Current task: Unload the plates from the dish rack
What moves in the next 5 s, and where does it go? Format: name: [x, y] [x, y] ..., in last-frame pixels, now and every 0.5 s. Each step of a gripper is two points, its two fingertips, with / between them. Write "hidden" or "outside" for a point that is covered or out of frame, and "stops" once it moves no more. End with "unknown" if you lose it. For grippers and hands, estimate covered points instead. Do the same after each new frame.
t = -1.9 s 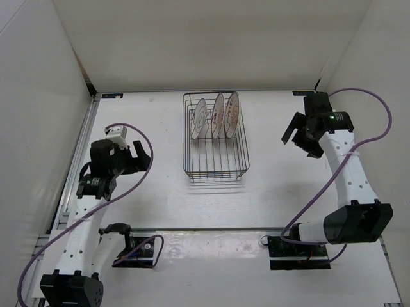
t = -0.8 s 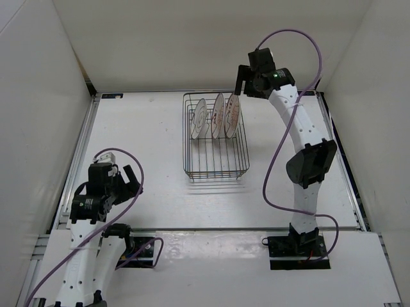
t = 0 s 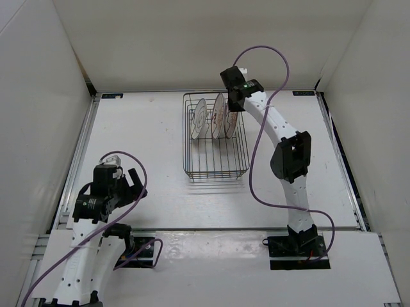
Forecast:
orange sunburst plate: [232, 115] [231, 114] [282, 87] [292, 140] [290, 158] [287, 165] stops
robot's left gripper: [125, 199]/[145, 191] [127, 200]/[147, 192] [129, 202]/[149, 193] [135, 203]/[154, 196] [137, 204]/[157, 198] [137, 206]/[156, 199] [137, 207]/[157, 200] stops
robot's right gripper: [238, 110]/[240, 110] [240, 108]/[240, 108] [292, 82]/[293, 82] [309, 144]/[309, 144] [302, 167]/[302, 167] [295, 172]/[299, 182] [298, 157]/[307, 173] [243, 75]/[261, 82] [220, 105]/[238, 104] [215, 117]/[225, 114] [223, 110]/[223, 110]

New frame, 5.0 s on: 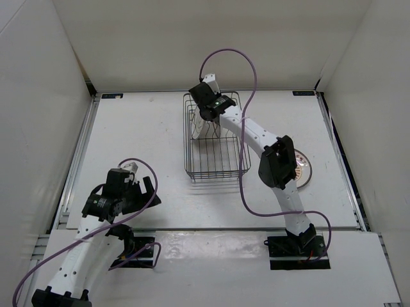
orange sunburst plate: [218, 114] hidden [301, 164] [295, 167] [290, 170] [288, 167] stops
robot's left gripper: [140, 206]/[160, 201] [141, 207]/[160, 202] [141, 208]/[161, 203] [144, 209]/[163, 204] [144, 209]/[163, 204] [144, 209]/[163, 204] [155, 155]/[169, 152] [186, 109]/[205, 111] [204, 106]/[221, 113] [205, 112]/[210, 114] [204, 108]/[205, 108]
robot's right gripper: [223, 109]/[223, 109] [225, 95]/[226, 95] [325, 137]/[325, 137] [305, 176]/[305, 177] [297, 185]/[301, 200] [296, 138]/[307, 156] [277, 129]/[296, 141] [290, 160]/[312, 170] [293, 166]/[316, 172] [289, 167]/[312, 172] [285, 167]/[309, 170]

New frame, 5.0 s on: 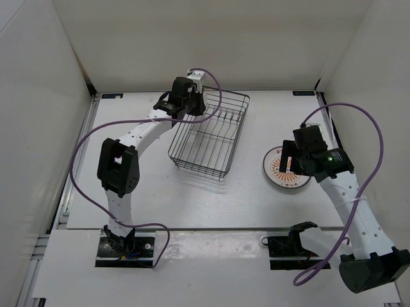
white plate with dark rings: [199, 111] hidden [130, 145] [131, 147] stops
robot's left gripper: [204, 108]/[205, 108] [195, 86]/[196, 87] [138, 133]/[139, 133] [135, 140]/[150, 141] [139, 130]/[159, 129] [169, 117]/[186, 115] [180, 139]/[192, 138] [178, 148]/[187, 147] [173, 154]/[181, 151] [173, 158]/[181, 154] [172, 161]/[185, 153]
robot's right gripper: [285, 167]/[309, 170] [283, 168]/[307, 170] [281, 170]/[305, 171] [280, 170]/[304, 171] [279, 172]/[302, 172] [278, 173]/[301, 172] [278, 176]/[301, 175] [278, 176]/[301, 175] stops

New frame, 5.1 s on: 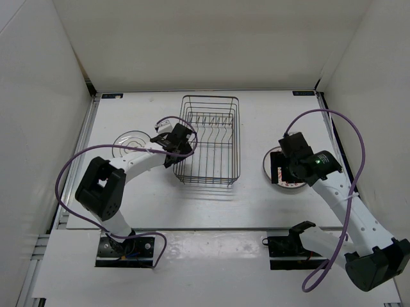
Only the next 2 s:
wire dish rack: [209, 141] [212, 139] [218, 137] stops
robot's left gripper: [171, 161]/[187, 153] [184, 139]/[204, 134] [157, 152]/[177, 148] [147, 165]/[168, 165] [130, 177]/[152, 175]
robot's right gripper: [276, 179]/[300, 177] [277, 181]/[300, 180] [276, 182]/[298, 181] [283, 176]/[307, 177] [285, 174]/[309, 176]

